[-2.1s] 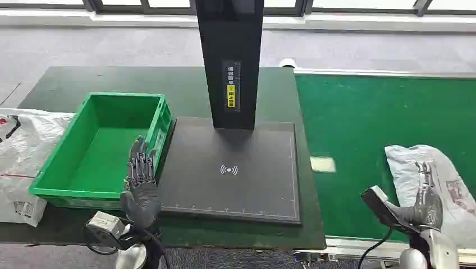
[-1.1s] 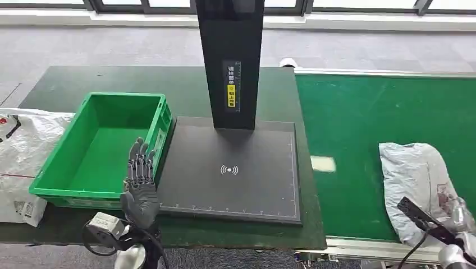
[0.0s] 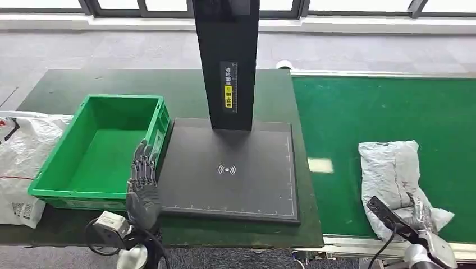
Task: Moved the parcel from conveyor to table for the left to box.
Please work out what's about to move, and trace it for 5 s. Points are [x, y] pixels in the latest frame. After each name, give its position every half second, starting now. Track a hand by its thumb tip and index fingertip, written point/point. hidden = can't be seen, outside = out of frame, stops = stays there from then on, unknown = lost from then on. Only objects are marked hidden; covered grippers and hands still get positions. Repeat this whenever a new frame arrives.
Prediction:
grey plastic parcel with red print: [397, 189] [391, 188] [390, 184] [375, 161] [335, 122] [275, 126] [239, 147] [216, 159] [210, 172] [212, 174] [217, 173]
left robot hand: [130, 195]/[144, 140] [126, 198]/[139, 143] [124, 200]/[136, 144] [128, 197]/[140, 141] [136, 189]/[151, 132] [141, 179]/[158, 124] [143, 178]/[158, 125] [144, 178]/[158, 126] [147, 178]/[159, 127] [158, 182]/[163, 136] [198, 181]/[202, 145]
right robot hand: [395, 211]/[411, 195] [390, 201]/[402, 191] [393, 195]/[406, 185] [385, 176]/[399, 165] [345, 139]/[358, 124] [283, 132]/[291, 114] [246, 152]/[251, 134] [230, 161]/[236, 143] [219, 172]/[237, 132] [230, 195]/[257, 142] [244, 215]/[277, 144]

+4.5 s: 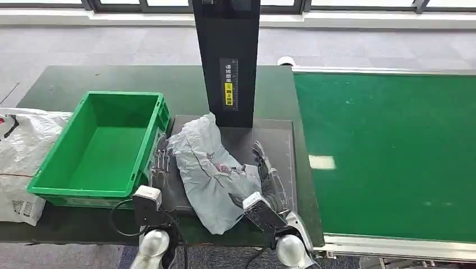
grey plastic parcel with red print: [212, 174] [217, 173] [221, 173] [218, 175] [214, 177] [201, 161] [178, 139] [124, 100] [98, 110] [96, 128] [108, 132]
grey plastic parcel with red print: hidden hidden hidden hidden hidden hidden [474, 153] [473, 155] [472, 159] [471, 163] [470, 167]
left robot hand: [158, 182]/[163, 136] [198, 181]/[202, 145] [230, 181]/[232, 154] [228, 183]/[224, 162] [227, 186]/[216, 169] [212, 174]/[203, 155] [190, 151]/[179, 132] [140, 93]/[120, 85] [114, 99]/[97, 89] [118, 116]/[100, 101] [116, 109]/[88, 87]
right robot hand: [230, 195]/[257, 142] [244, 215]/[277, 144] [256, 232]/[293, 146] [258, 233]/[295, 145] [260, 234]/[296, 145] [261, 236]/[299, 147] [263, 238]/[301, 148] [263, 237]/[299, 146] [260, 235]/[294, 143] [257, 233]/[289, 143] [255, 233]/[289, 144]

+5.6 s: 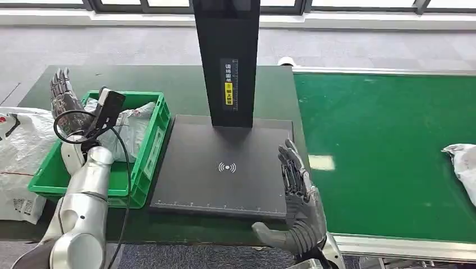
grey plastic parcel with red print: [469, 172] [467, 177] [466, 181] [465, 184] [463, 186] [461, 187] [457, 189] [454, 190] [449, 192] [443, 192] [394, 164]
left robot hand: [100, 100]/[66, 69] [80, 103]/[51, 81] [115, 163]/[135, 118] [127, 191]/[160, 133] [123, 196]/[157, 137] [122, 197]/[155, 139] [125, 195]/[158, 139] [132, 192]/[164, 138] [138, 189]/[169, 139] stops
right robot hand: [254, 226]/[289, 140] [257, 216]/[294, 137] [319, 190]/[368, 143] [351, 191]/[400, 157] [393, 190]/[435, 167] [440, 188]/[473, 175] [446, 199]/[475, 189] [444, 219]/[474, 209] [441, 226]/[469, 221] [437, 223]/[461, 223] [411, 191]/[429, 183]

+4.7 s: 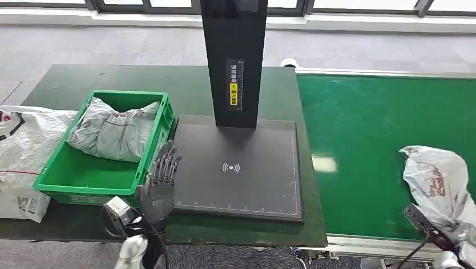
grey plastic parcel with red print: [441, 192] [363, 146] [281, 146] [258, 151] [240, 156] [228, 159] [216, 163] stops
left robot hand: [141, 189]/[170, 141] [138, 193]/[169, 143] [138, 193]/[167, 143] [140, 192]/[171, 142] [145, 189]/[173, 143] [152, 184]/[174, 145] [160, 179]/[175, 147] [191, 184]/[189, 148] [223, 170]/[220, 134] [243, 162]/[246, 136] [241, 166]/[245, 147]
right robot hand: [435, 221]/[457, 221] [395, 171]/[410, 157] [300, 162]/[306, 146] [283, 163]/[291, 147] [268, 165]/[281, 144] [256, 169]/[280, 136] [245, 173]/[278, 129] [257, 183]/[297, 130] [266, 226]/[316, 139] [258, 234]/[314, 127] [247, 218]/[298, 115]

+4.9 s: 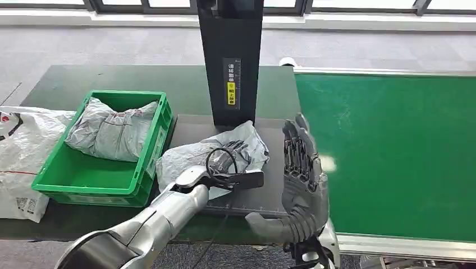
grey plastic parcel with red print: [213, 163] [208, 162] [204, 145] [130, 76] [91, 78] [75, 104] [93, 136] stops
left robot hand: [242, 167]/[247, 146] [239, 163]/[238, 151] [231, 143]/[229, 130] [158, 71]/[145, 56] [126, 64]/[112, 49] [116, 84]/[103, 68] [130, 119]/[116, 105] [120, 109]/[95, 89] [109, 99]/[74, 72] [99, 123]/[83, 90] [89, 148]/[93, 108]
right robot hand: [248, 216]/[300, 114] [243, 226]/[292, 122] [253, 238]/[310, 132] [264, 244]/[321, 141] [264, 244]/[316, 144] [262, 244]/[310, 145] [260, 247]/[306, 148] [258, 248]/[304, 150] [255, 249]/[303, 152] [279, 228]/[334, 151] [303, 207]/[364, 149]

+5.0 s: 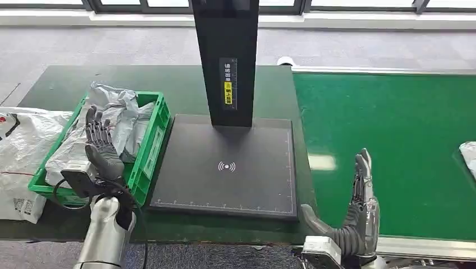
white plastic parcel with red print: [472, 159] [471, 163] [470, 166] [469, 170] [468, 174] [466, 177] [464, 181] [463, 183] [460, 185] [457, 186] [453, 188]
left robot hand: [89, 148]/[93, 108] [111, 173]/[126, 119] [133, 199]/[160, 131] [144, 211]/[175, 136] [146, 213]/[177, 139] [149, 215]/[181, 141] [152, 216]/[186, 142] [154, 213]/[192, 142] [153, 212]/[192, 143] [157, 212]/[196, 144] [163, 211]/[203, 145]
right robot hand: [303, 207]/[364, 149] [318, 204]/[375, 150] [332, 202]/[386, 151] [334, 198]/[386, 151] [328, 194]/[377, 149] [326, 188]/[376, 146] [337, 175]/[385, 139] [409, 181]/[444, 153] [447, 194]/[472, 180] [444, 198]/[473, 196] [436, 205]/[469, 209]

